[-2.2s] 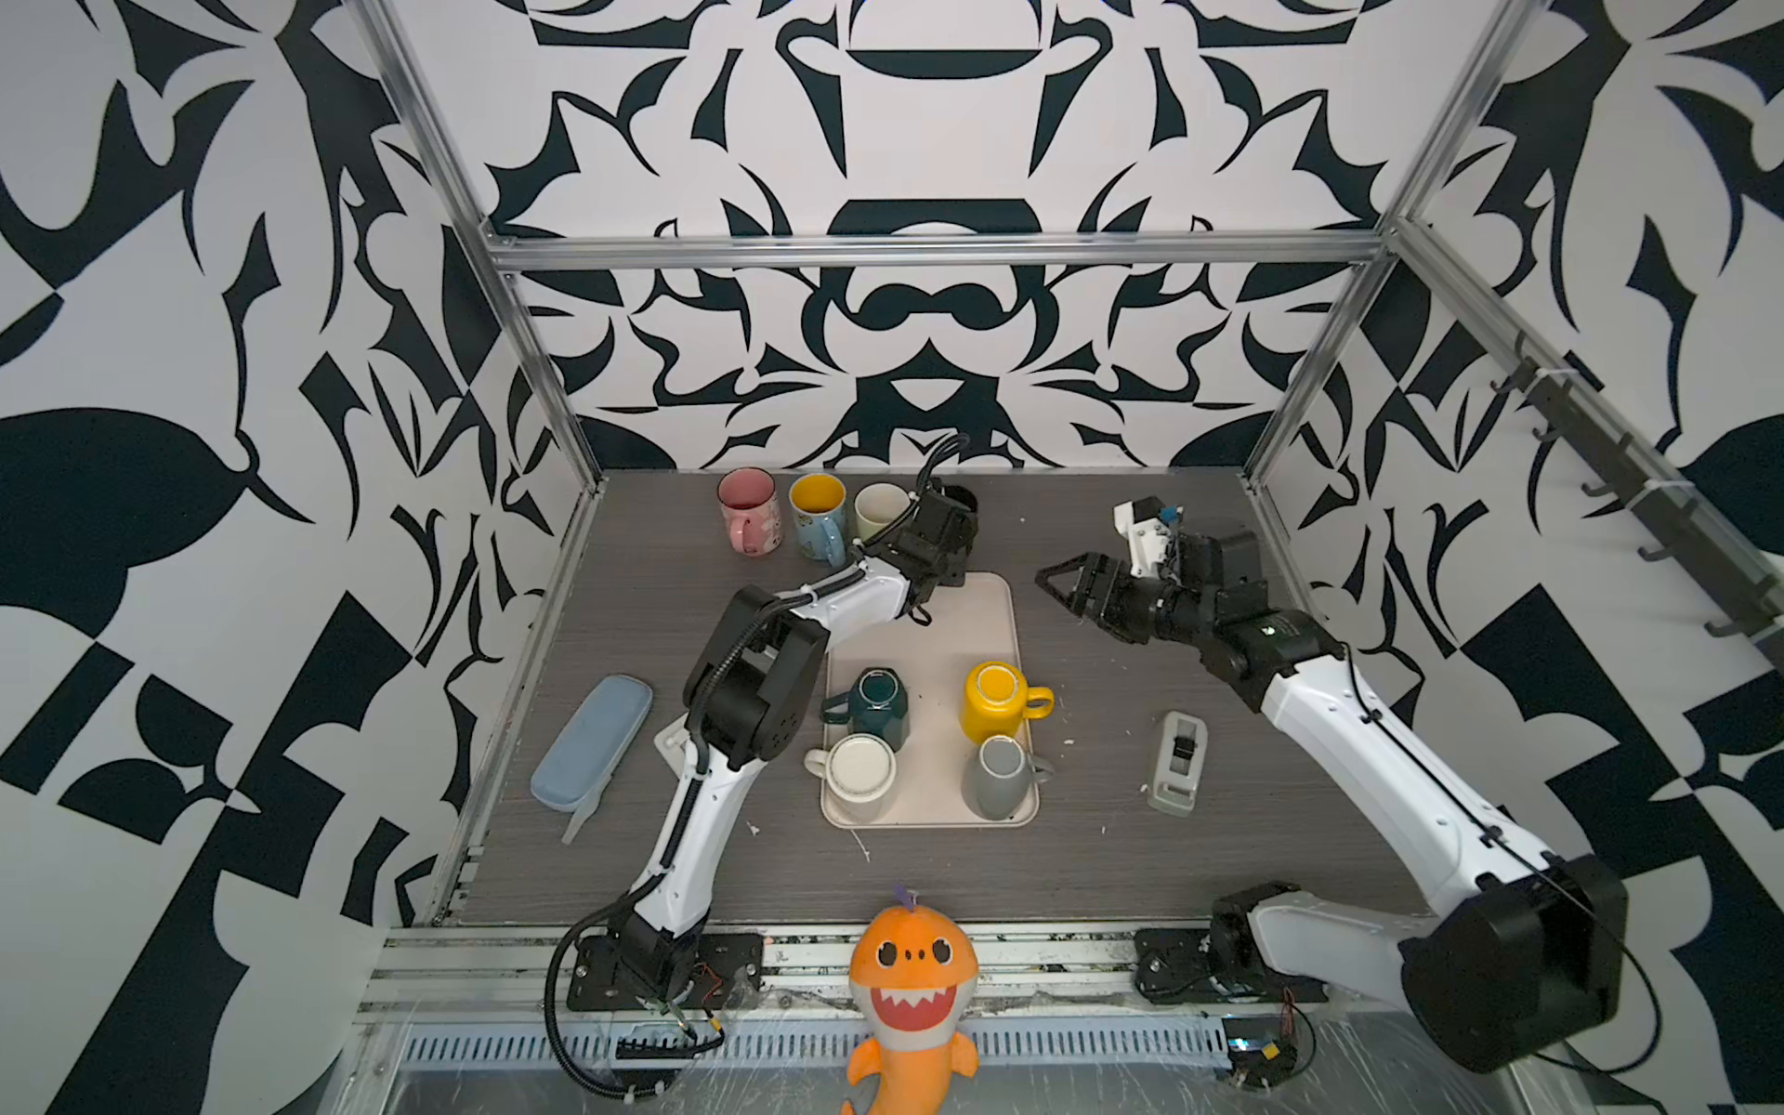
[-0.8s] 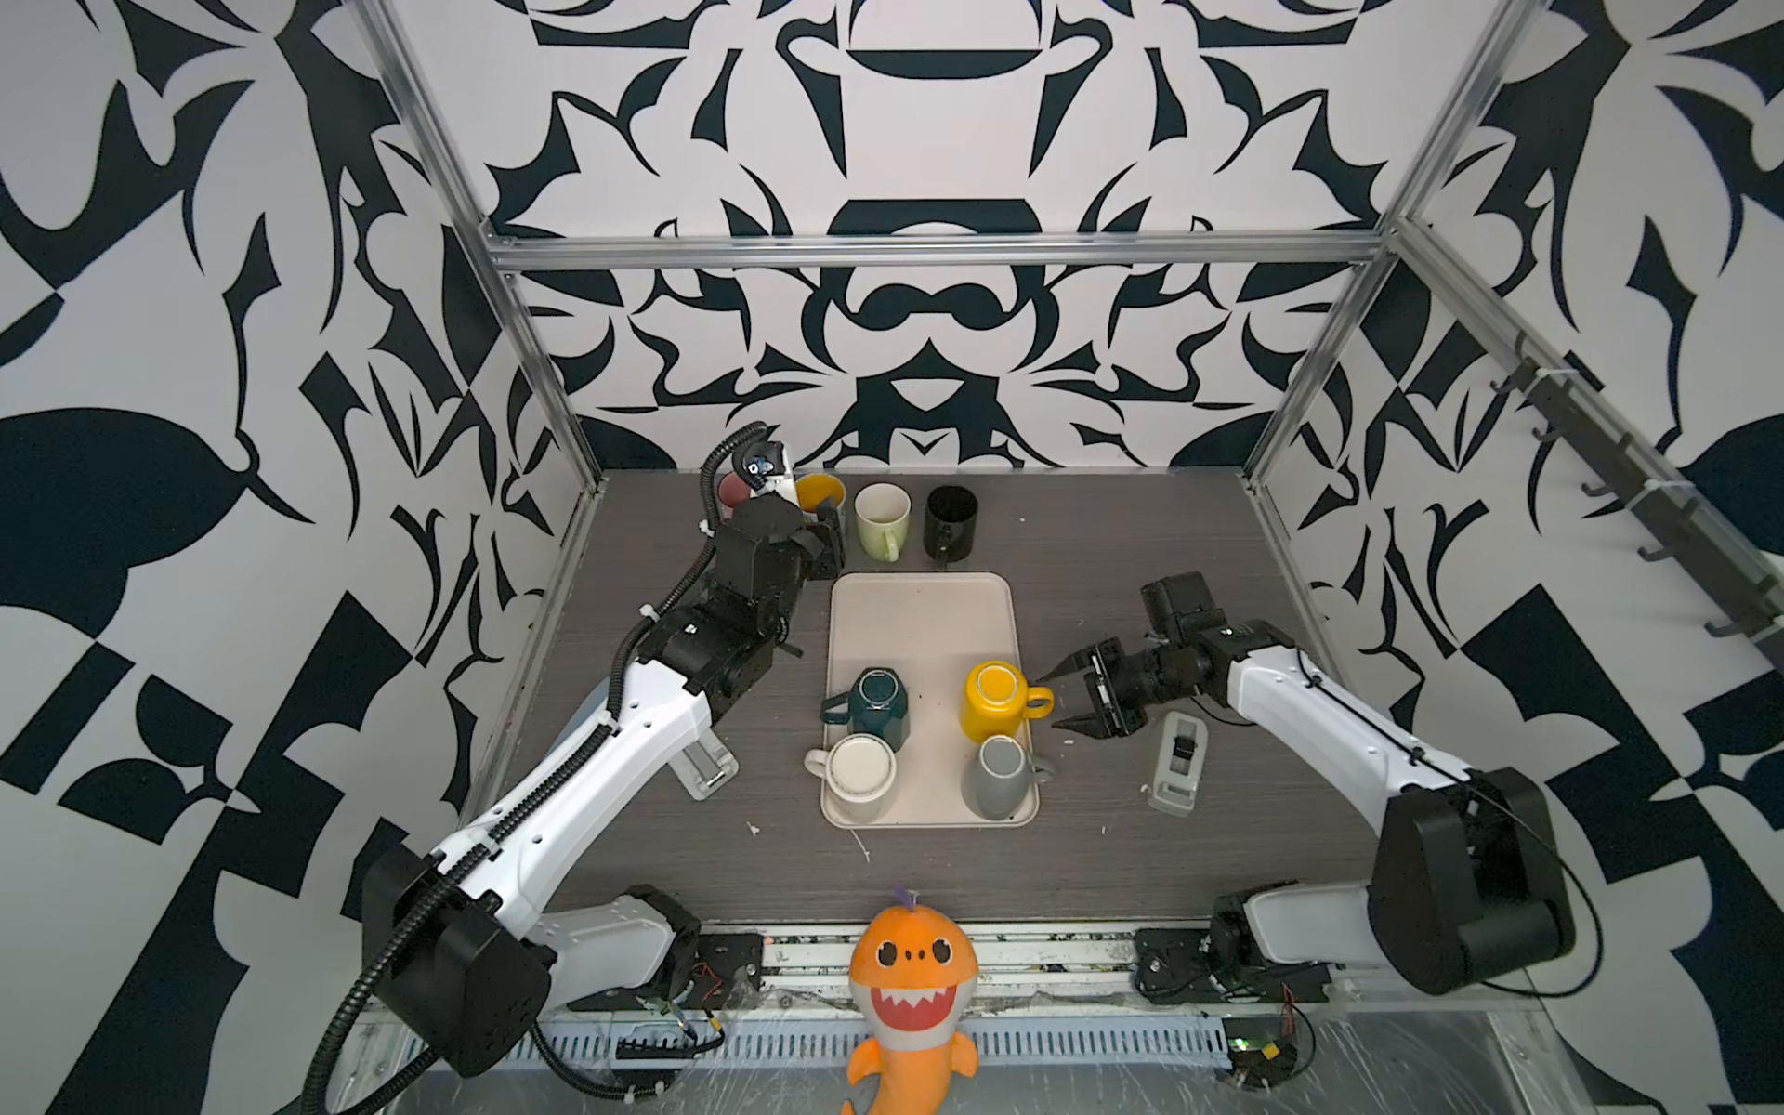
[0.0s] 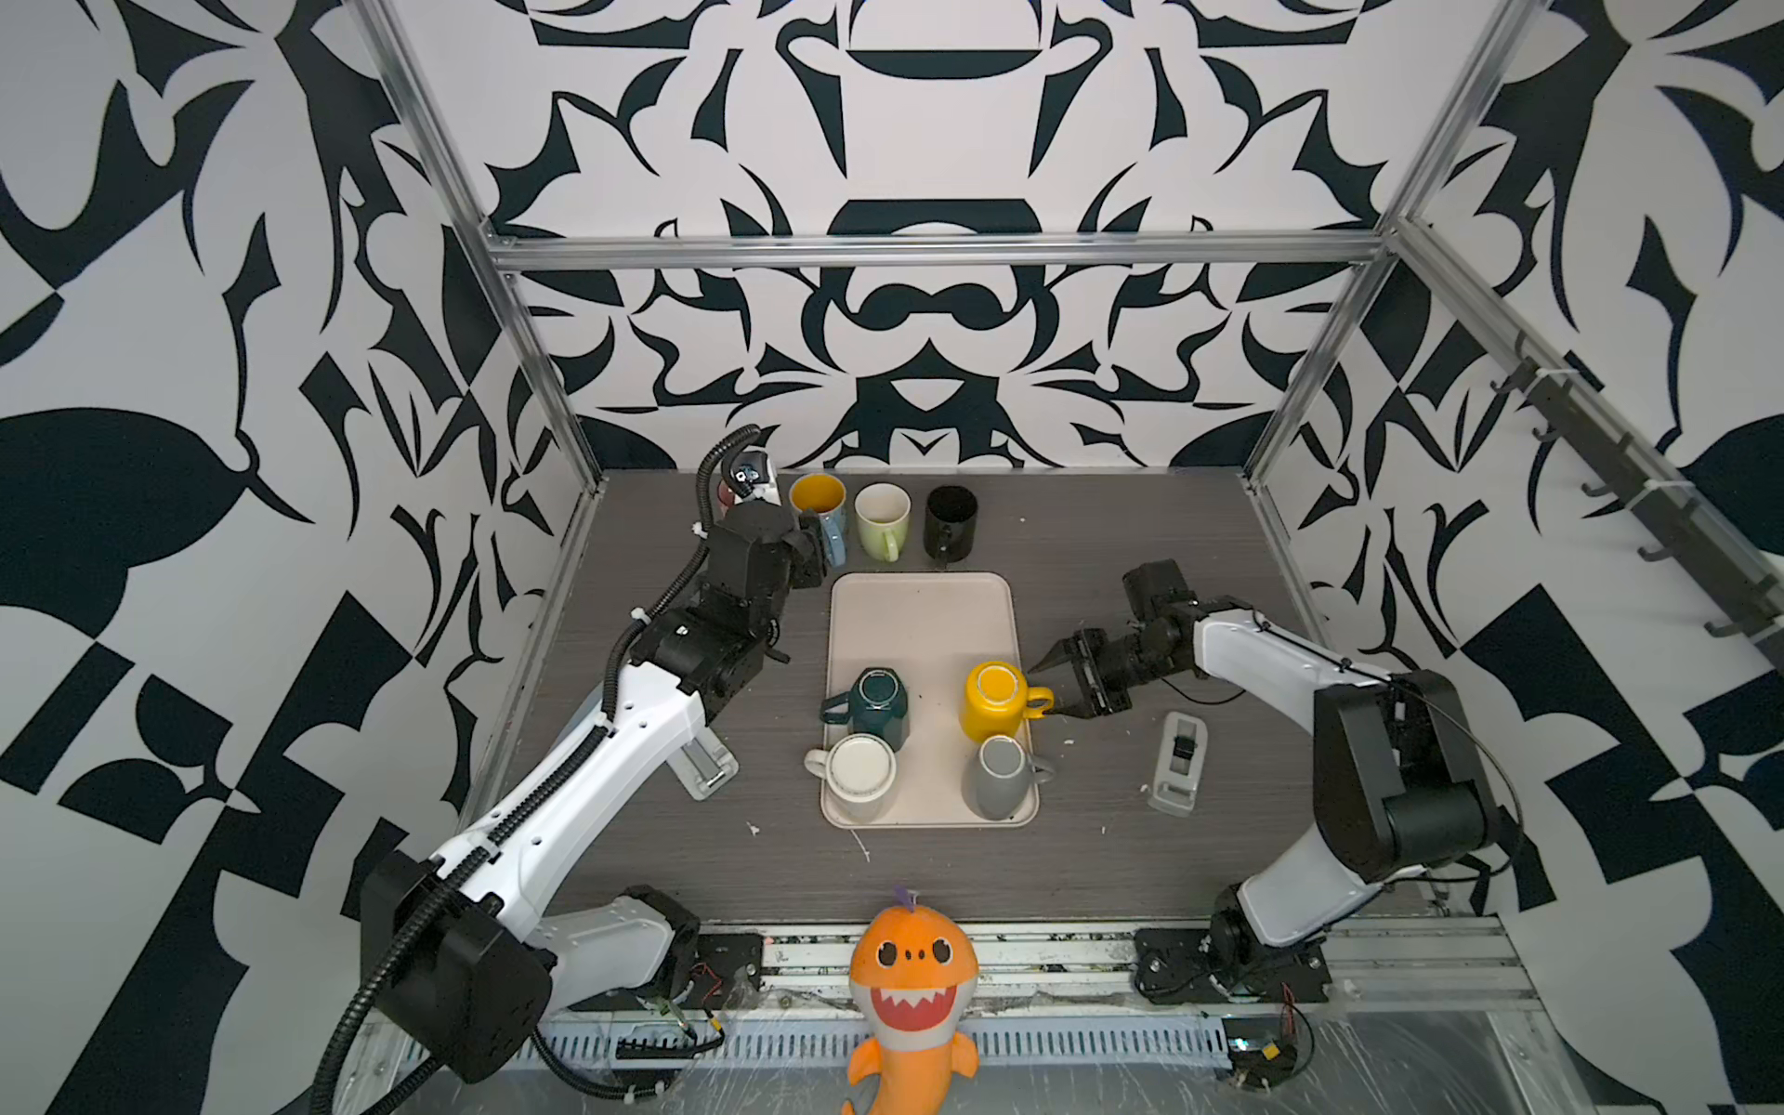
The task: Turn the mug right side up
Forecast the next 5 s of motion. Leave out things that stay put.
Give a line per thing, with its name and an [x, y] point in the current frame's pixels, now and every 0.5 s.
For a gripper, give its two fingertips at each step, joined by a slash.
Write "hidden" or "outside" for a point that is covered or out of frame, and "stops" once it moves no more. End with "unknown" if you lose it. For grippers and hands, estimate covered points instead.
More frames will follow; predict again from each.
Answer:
yellow mug: [998, 700] [998, 700] [998, 700] [1000, 674] [1002, 648] [1003, 622] [1009, 619] [1045, 577] [1026, 557] [1006, 530] [986, 514]
robot's left gripper: [757, 516]/[809, 512] [750, 521]/[802, 516] [748, 524]/[800, 519] [744, 529]/[795, 523] [743, 529]/[793, 523] [751, 519]/[801, 513] [797, 489]/[848, 487] [869, 461]/[912, 462] [928, 479]/[958, 480] [931, 503]/[959, 507] [929, 503]/[958, 508]
robot's right gripper: [1032, 674]/[1045, 713] [1029, 680]/[1039, 706] [1029, 682]/[1037, 701] [1023, 687]/[1026, 695] [1019, 658]/[1022, 666] [1031, 602]/[1034, 609] [1033, 597]/[1039, 601] [1062, 571]/[1071, 569] [1030, 573]/[1039, 567] [1001, 540]/[1008, 535] [962, 539]/[967, 534]

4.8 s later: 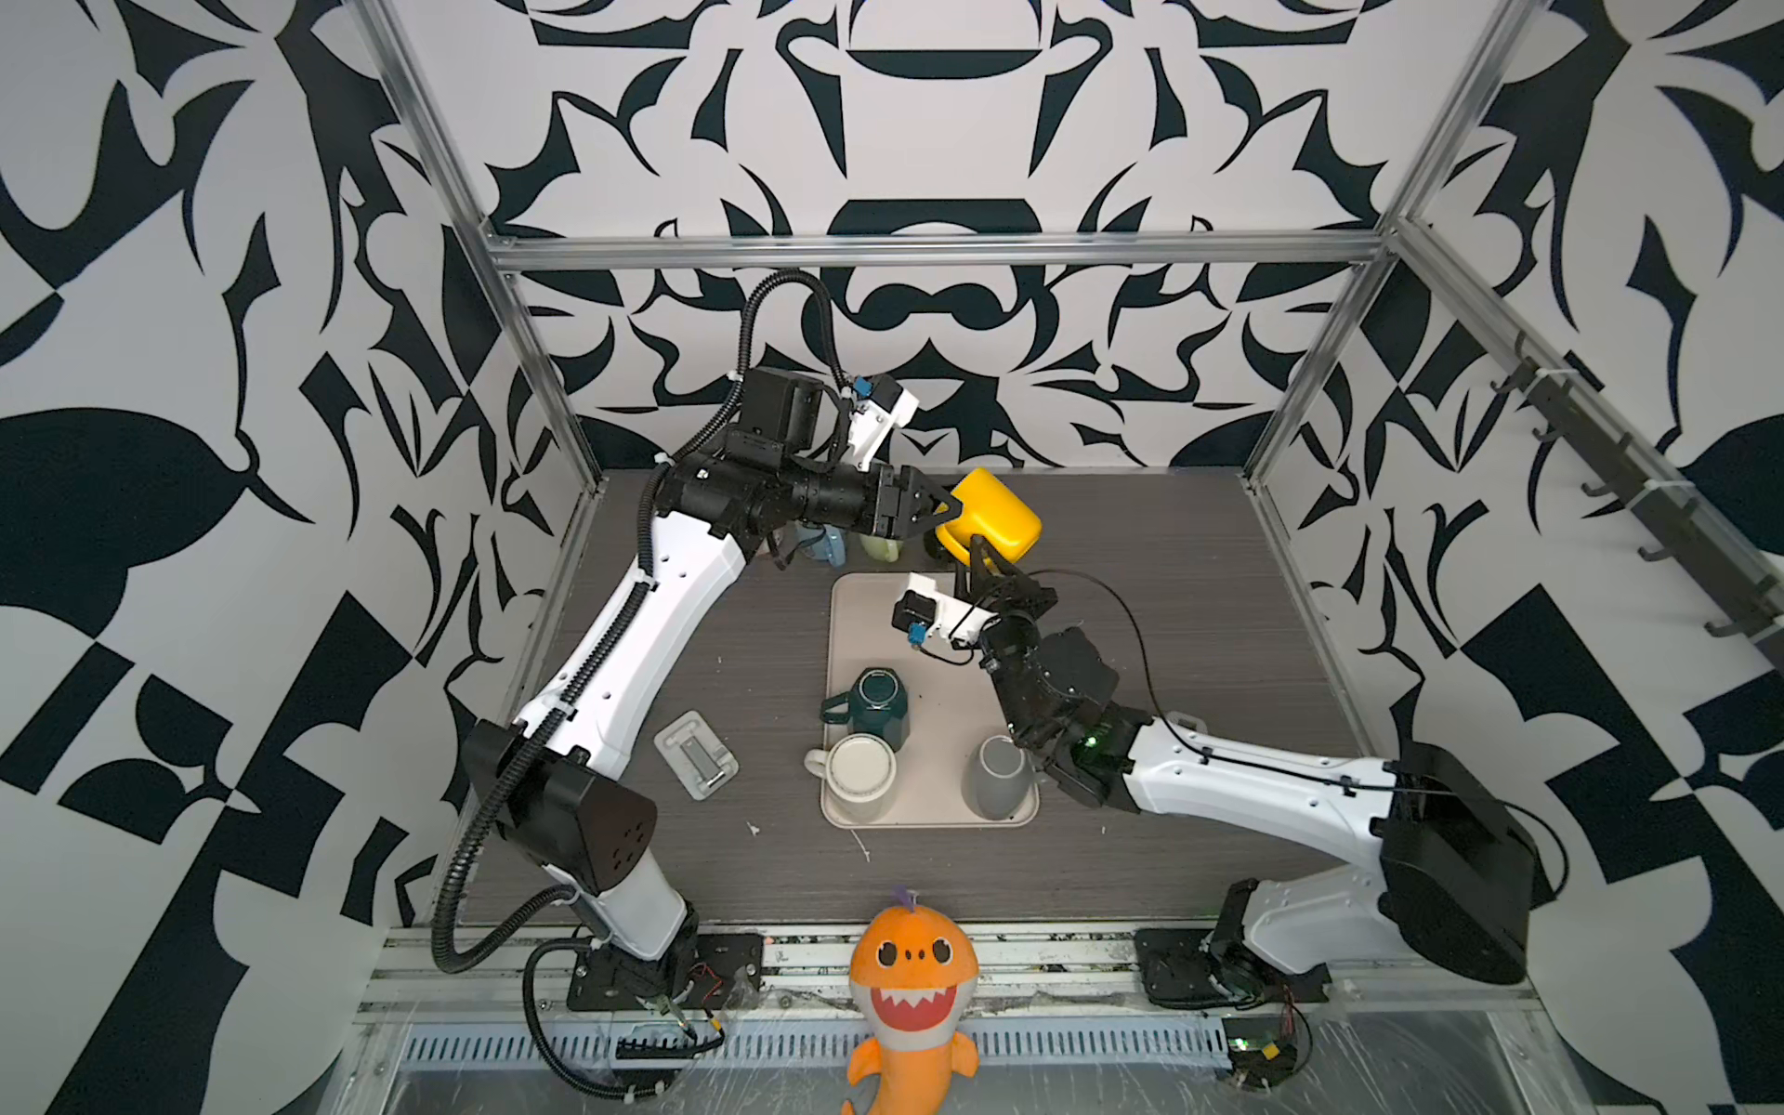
yellow mug: [990, 518] [981, 507] [976, 502] [978, 502] [978, 509] [973, 500] [962, 472] [991, 485] [1029, 482] [1026, 513] [1020, 516]
robot's left gripper: [930, 505]/[958, 509] [929, 509]/[957, 513] [933, 519]/[953, 519] [938, 520]/[947, 519] [939, 526]/[947, 525] [945, 522]/[953, 521] [935, 478]/[943, 476] [974, 504]/[984, 504] [1016, 493]/[1026, 495] [1013, 523]/[1023, 526] [1007, 528]/[1016, 531]
robot's right gripper: [971, 542]/[976, 536] [958, 533]/[962, 528] [951, 532]/[955, 527] [944, 535]/[947, 531] [938, 543]/[950, 529] [949, 553]/[979, 525] [1037, 569]/[1101, 545] [1075, 592]/[1130, 593] [1078, 614]/[1124, 627] stops

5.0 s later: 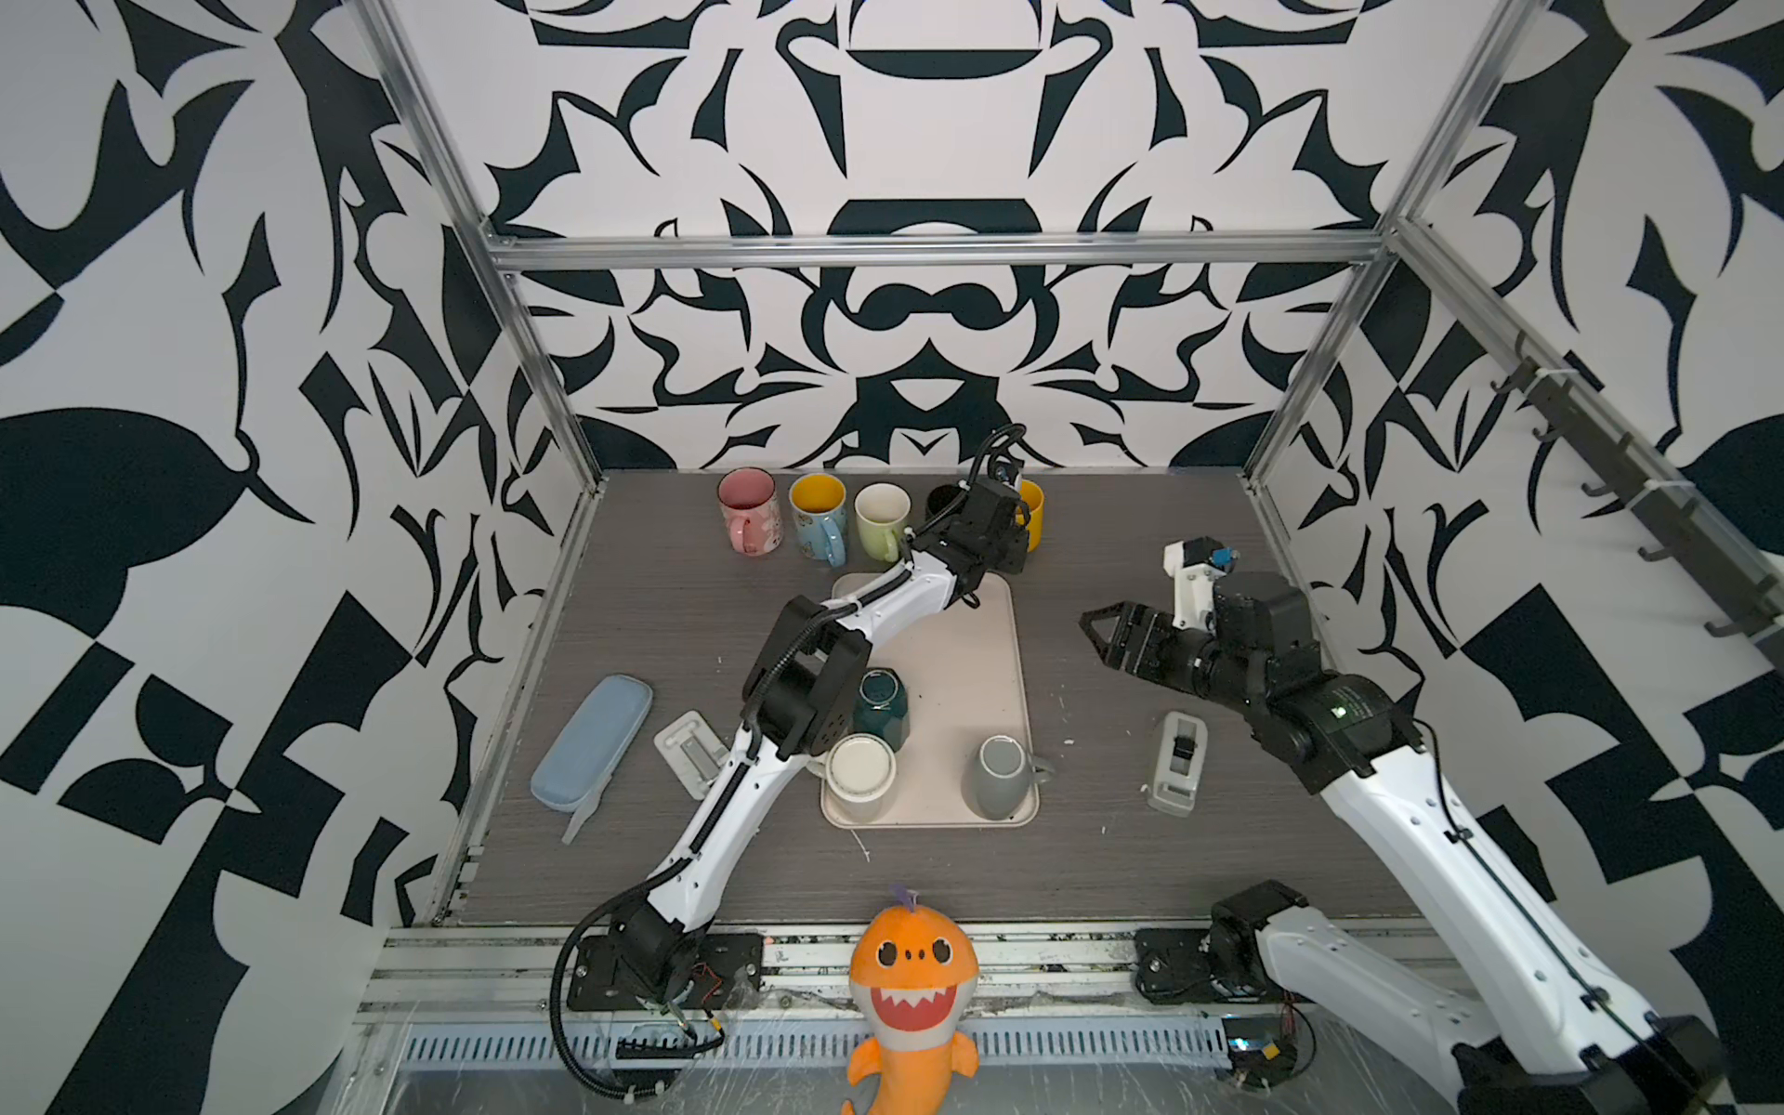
robot's left gripper: [1007, 528]/[1016, 531] [1003, 520]/[1028, 527] [988, 498]/[1023, 507] [904, 401]/[960, 401] [789, 582]/[814, 547] [818, 673]/[823, 630] [827, 702]/[826, 659] [835, 710]/[836, 668] [844, 711]/[845, 684] [851, 700]/[851, 690] [861, 674]/[862, 664]
robot's right gripper: [1085, 619]/[1129, 635] [1081, 621]/[1125, 638] [1079, 623]/[1123, 641] [1063, 632]/[1100, 650] [1047, 638]/[1083, 655] stops

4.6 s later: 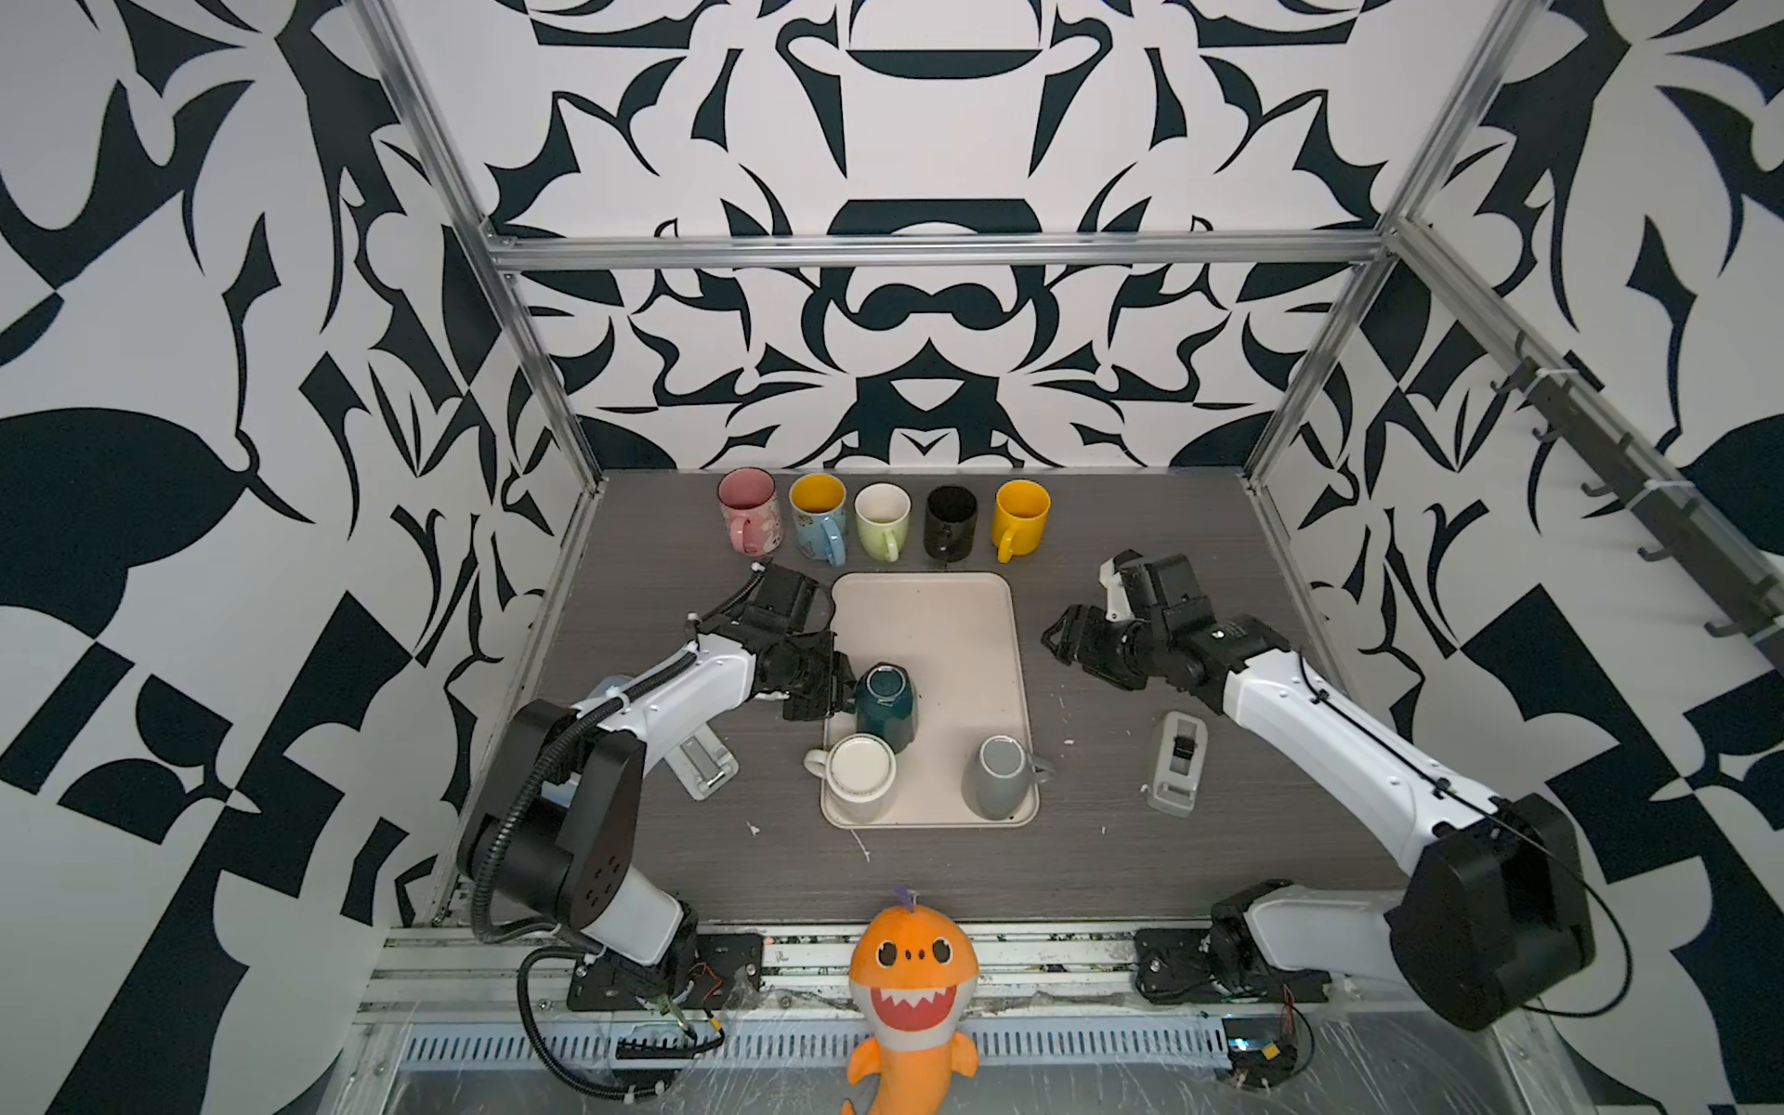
dark green mug: [884, 702] [884, 682] [884, 661] [878, 619] [914, 594] [922, 566] [952, 564] [959, 555] stops
robot's left gripper: [853, 696]/[854, 686] [863, 662]/[864, 652] [876, 624]/[877, 618] [883, 581]/[885, 577] [938, 575]/[942, 577] [963, 600]/[966, 605] [977, 608]/[978, 613] stops
robot's right gripper: [1044, 639]/[1081, 656] [1047, 641]/[1083, 657] [1047, 642]/[1084, 658] [1047, 637]/[1083, 653] [1043, 577]/[1079, 589] [1033, 523]/[1068, 530] [987, 543]/[1020, 542] [982, 583]/[1017, 576] [971, 597]/[1001, 591] stops

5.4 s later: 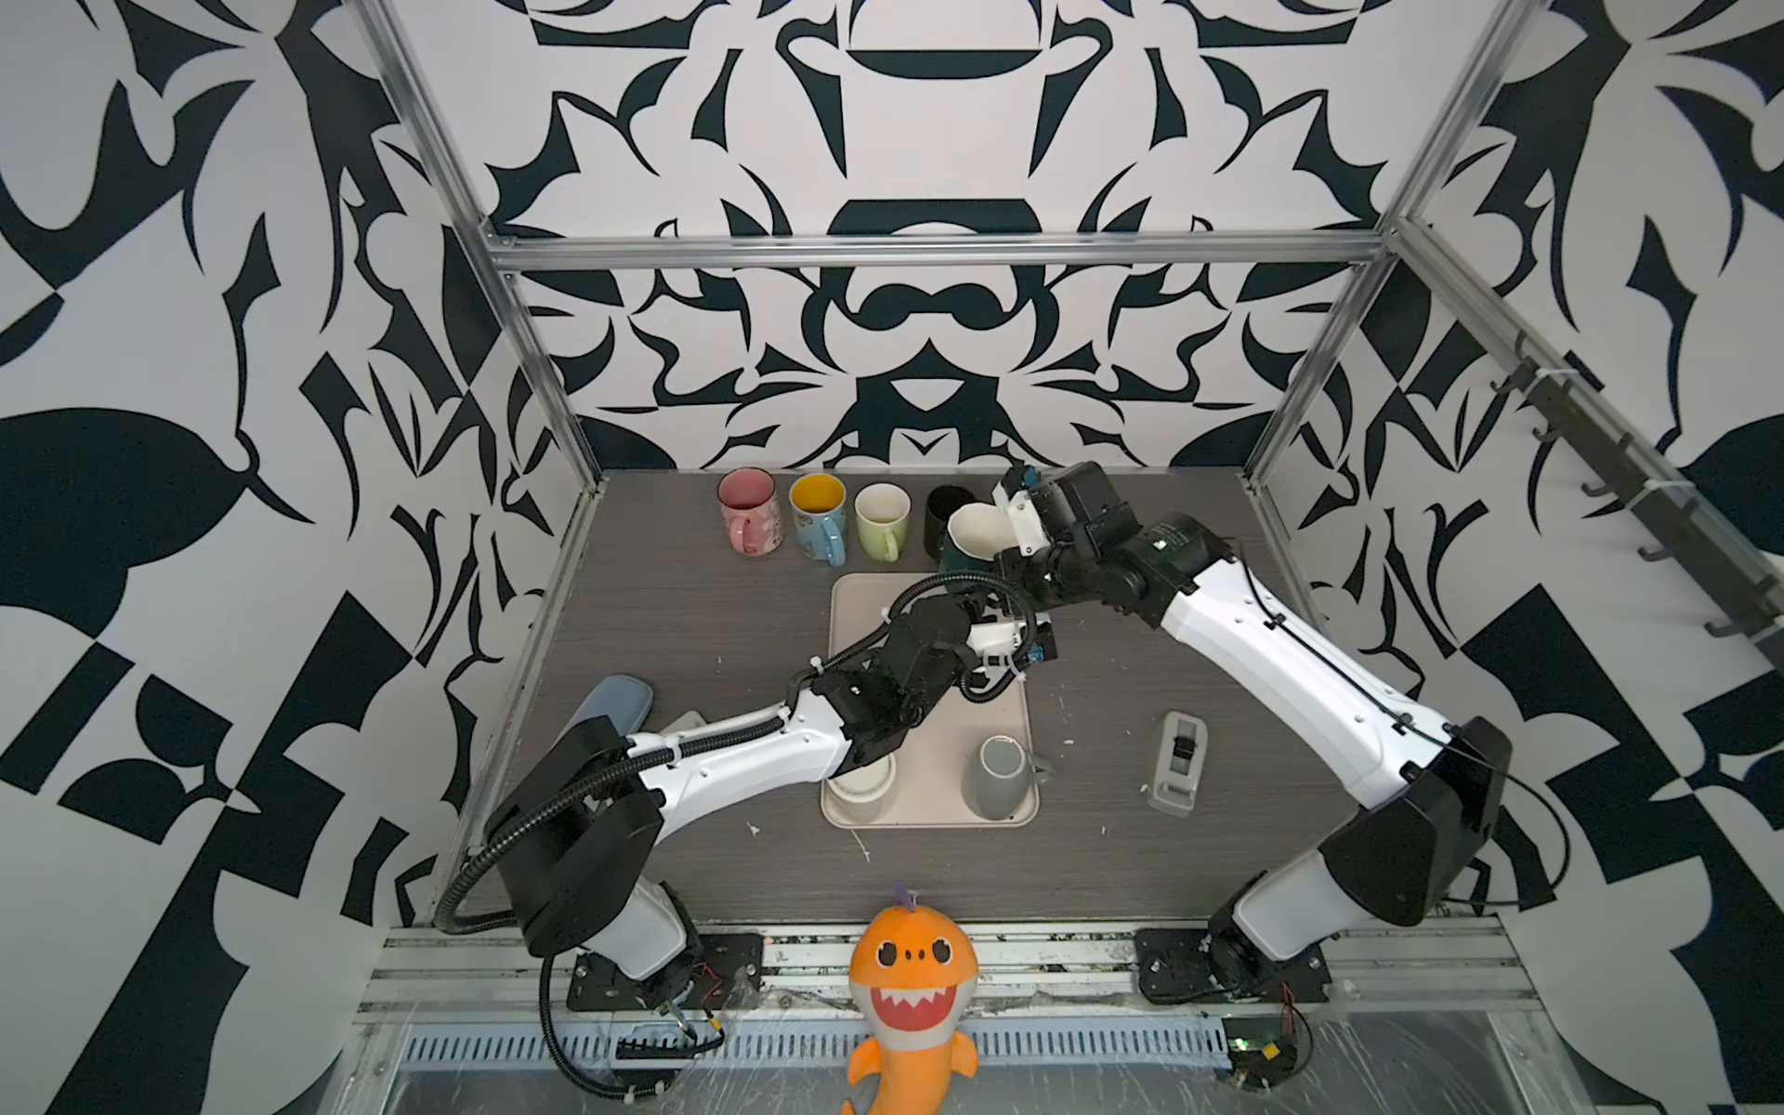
dark green mug: [978, 544] [1023, 544] [1045, 544] [1067, 544] [1085, 542] stops
robot's left gripper: [983, 582]/[990, 611] [975, 567]/[984, 597] [925, 526]/[947, 552] [851, 516]/[889, 534] [817, 515]/[864, 528] [811, 522]/[860, 534] [803, 526]/[852, 539] [794, 526]/[846, 538] [777, 539]/[833, 541] [739, 605]/[767, 567] [768, 699]/[766, 642]
robot's right gripper: [993, 585]/[1000, 584] [1034, 578]/[1042, 577] [1097, 583]/[1106, 583] [1094, 574]/[1101, 575] [1085, 559]/[1092, 560] [1088, 550]/[1095, 551] [1080, 545]/[1103, 550] [1078, 546]/[1117, 555] [1069, 539]/[1119, 543] [1070, 579]/[1123, 581] [1059, 583]/[1110, 585]

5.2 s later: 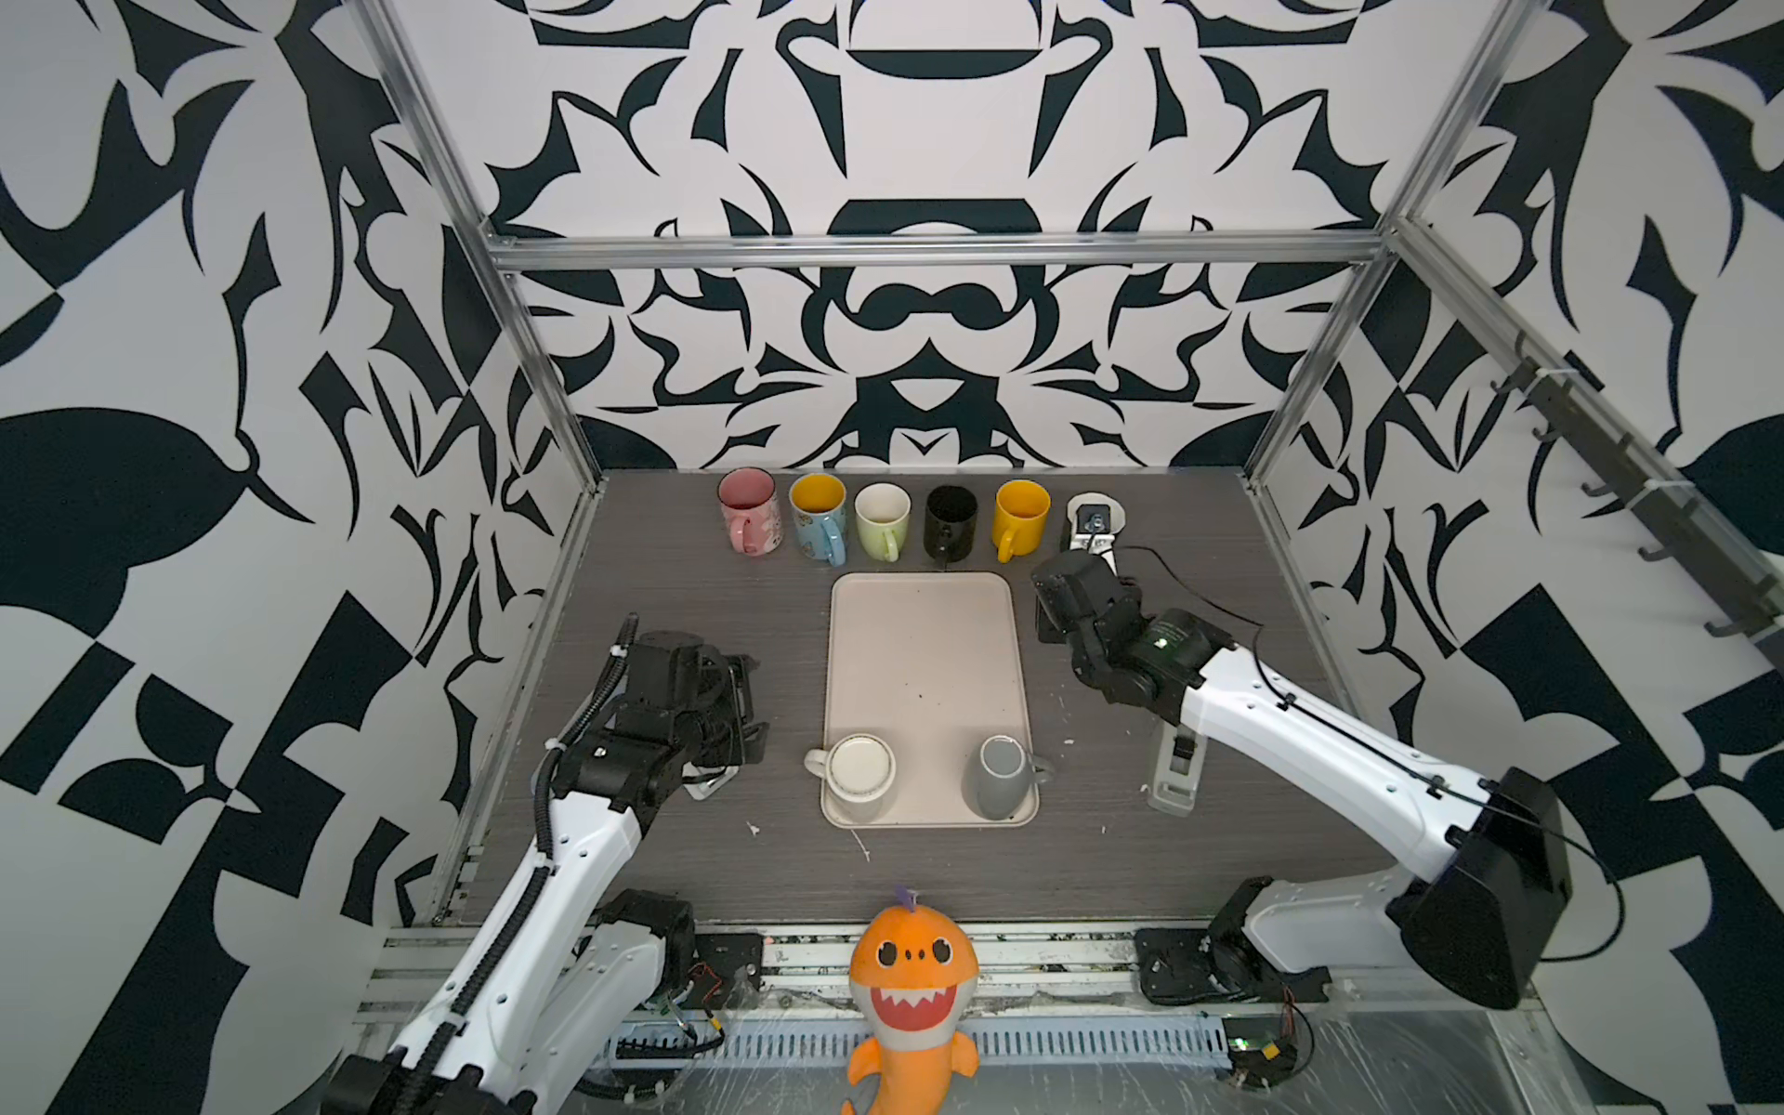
white mug: [859, 772] [859, 772] [859, 772] [859, 772] [859, 772] [859, 772] [860, 770] [868, 758] [870, 735] [867, 711] [853, 687]
robot's left gripper: [765, 724]/[758, 665] [787, 761]/[783, 700] [795, 774]/[791, 714] [800, 781]/[797, 722] [813, 782]/[811, 728] [821, 771]/[821, 736] [824, 764]/[824, 739] [830, 751]/[830, 739] [842, 709]/[842, 698] [858, 668]/[861, 659] [866, 637]/[870, 631]
robot's right gripper: [1053, 583]/[1104, 584] [1035, 594]/[1084, 593] [1029, 598]/[1078, 596] stops

